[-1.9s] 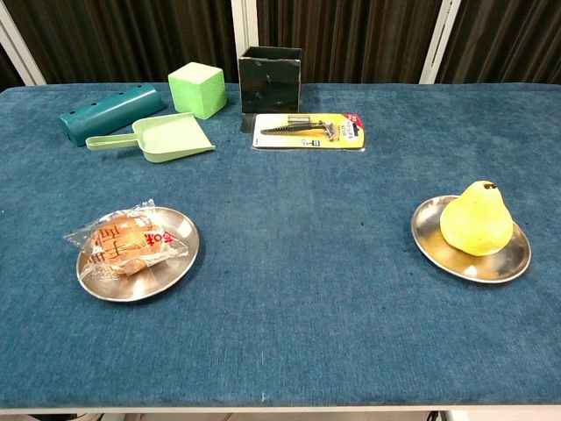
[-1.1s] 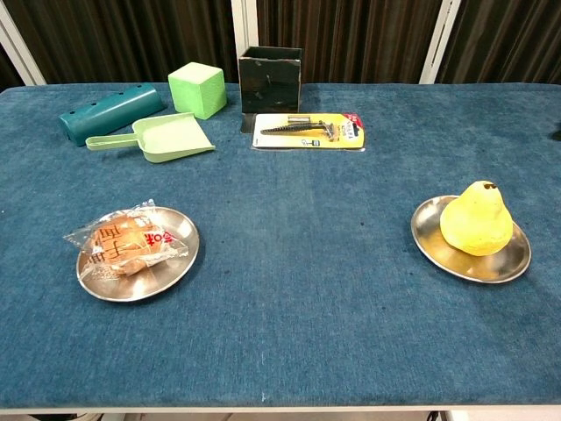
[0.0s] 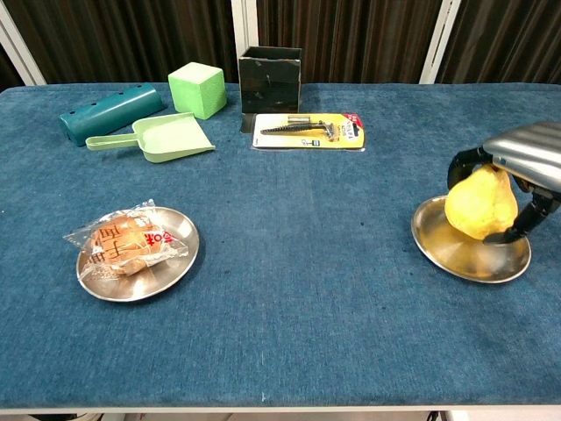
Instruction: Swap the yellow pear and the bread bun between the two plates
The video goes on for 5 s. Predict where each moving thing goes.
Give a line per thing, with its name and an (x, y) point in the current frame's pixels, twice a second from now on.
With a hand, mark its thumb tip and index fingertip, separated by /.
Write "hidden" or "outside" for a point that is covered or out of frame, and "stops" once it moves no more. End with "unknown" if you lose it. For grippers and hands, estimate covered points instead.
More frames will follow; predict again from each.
yellow pear: (482, 203) (351, 138) (313, 158) (291, 170) stops
bread bun in clear wrapper: (126, 242) (126, 242) (126, 242) (126, 242) (126, 242) (126, 242) (120, 239) (136, 221) (286, 232) (344, 253) (344, 253)
left robot hand: outside outside outside outside outside (141, 289)/(174, 185) (144, 271)/(161, 202) (163, 242)/(163, 192) (313, 256)/(314, 195) (352, 295)/(394, 171) (316, 220)/(338, 108)
right robot hand: (485, 240)/(451, 187) (351, 179)/(328, 122) (319, 200)/(286, 125) (377, 203)/(337, 99) (492, 190)/(451, 57) outside outside outside outside outside outside

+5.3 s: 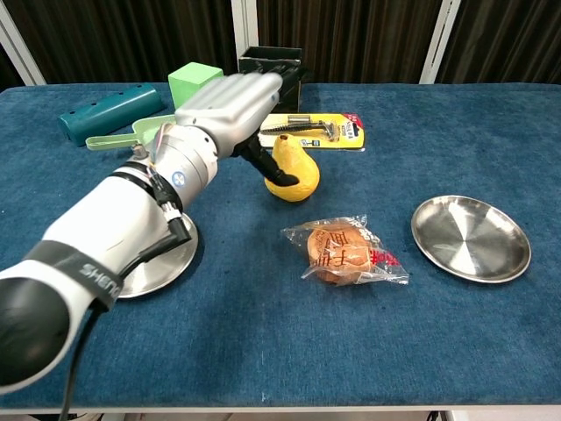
yellow pear: (291, 170) (292, 170) (294, 170) (277, 135) (161, 182) (138, 218) (139, 232) stops
bread bun in clear wrapper: (344, 253) (344, 253) (344, 253) (344, 253) (344, 253) (344, 253) (344, 253) (338, 250) (342, 234) (428, 197) (483, 204)
left robot hand: (297, 181)/(308, 75) (304, 198)/(306, 109) (303, 194)/(299, 139) (287, 164)/(280, 98) (165, 216)/(173, 153) (119, 249)/(145, 165) (100, 260)/(141, 153) outside outside outside outside
right robot hand: outside outside outside outside outside outside outside (390, 283)/(330, 190) (336, 270)/(299, 206) (411, 225)/(388, 179) (480, 236)/(432, 166)

